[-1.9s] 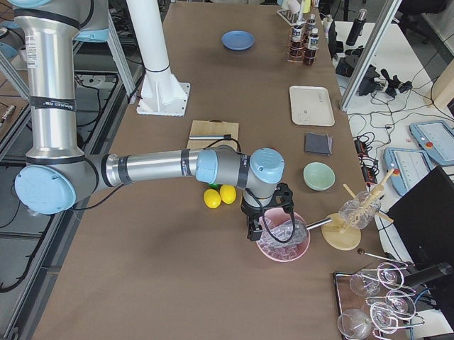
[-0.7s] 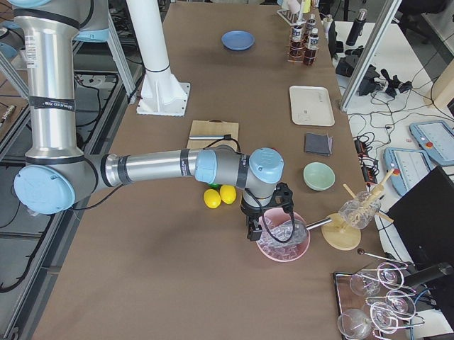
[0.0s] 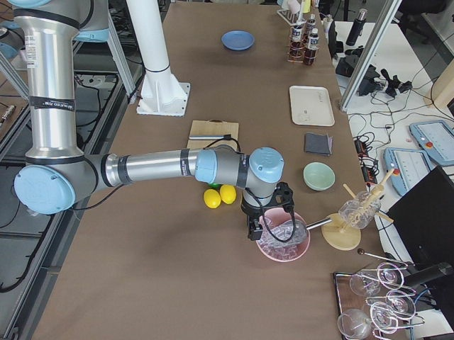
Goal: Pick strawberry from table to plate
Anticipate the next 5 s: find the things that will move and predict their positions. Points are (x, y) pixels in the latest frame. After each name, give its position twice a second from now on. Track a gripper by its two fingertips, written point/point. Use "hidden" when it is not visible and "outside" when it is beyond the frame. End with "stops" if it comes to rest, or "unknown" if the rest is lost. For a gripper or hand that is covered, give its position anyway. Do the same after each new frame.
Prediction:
blue plate: (238, 40) (238, 40) (238, 40) (238, 40) (238, 40) (238, 40) (238, 40) (240, 44) (243, 52) (242, 72) (241, 91)
robot's left gripper: outside/(252, 2) outside/(252, 2) (253, 8)/(252, 13) (250, 26)/(250, 31) (247, 32)/(246, 37) (243, 33)/(242, 37) (241, 36)/(241, 38) (241, 37)/(241, 38) (247, 42)/(247, 43) (246, 61)/(246, 61) (238, 82)/(238, 83)
robot's right gripper: (246, 211)/(251, 236) (246, 211)/(251, 236) (246, 209)/(252, 234) (247, 202)/(253, 226) (248, 198)/(254, 222) (249, 198)/(254, 221) (249, 198)/(255, 222) (249, 198)/(255, 221) (252, 193)/(259, 216) (258, 178)/(265, 200) (260, 172)/(267, 193)

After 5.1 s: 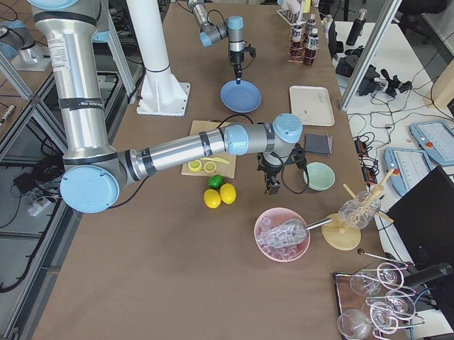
red strawberry: hidden hidden hidden (273, 151) (273, 151) (273, 151) (264, 134) (254, 114) (242, 98) (241, 101) (240, 102)
robot's left gripper: (238, 85)/(238, 85) (241, 89)/(242, 90) (243, 78)/(246, 82) (249, 57)/(251, 63) (252, 43)/(254, 48) (252, 42)/(254, 47) (252, 42)/(254, 47) (252, 41)/(253, 47) (260, 34)/(259, 39) stops
robot's right gripper: (260, 171)/(267, 191) (262, 164)/(269, 185) (268, 149)/(273, 168) (275, 139)/(279, 155) (273, 141)/(278, 155) (272, 146)/(275, 156) (273, 143)/(275, 148) (262, 110)/(263, 115) (243, 96)/(243, 101) (241, 100)/(241, 104) (241, 100)/(241, 106)

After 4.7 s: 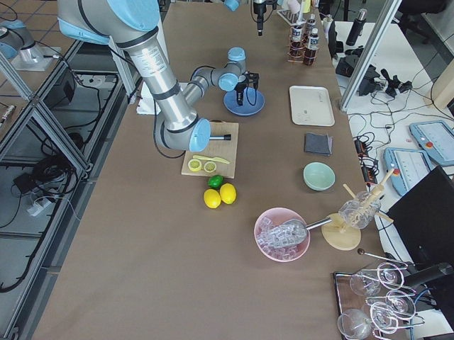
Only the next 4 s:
robot's left gripper: (260, 32)/(259, 37) (260, 31)/(259, 37) (261, 23)/(260, 29) (256, 14)/(254, 19) (251, 6)/(250, 11) (250, 5)/(248, 10) (249, 4)/(248, 9) (250, 0)/(249, 7) outside/(249, 5)
robot's right gripper: (241, 101)/(241, 105) (243, 95)/(243, 104) (253, 105)/(253, 119) (260, 160)/(262, 180) (253, 225)/(258, 251) (251, 249)/(258, 278) (250, 251)/(257, 280) (252, 248)/(260, 276) (255, 241)/(263, 268)

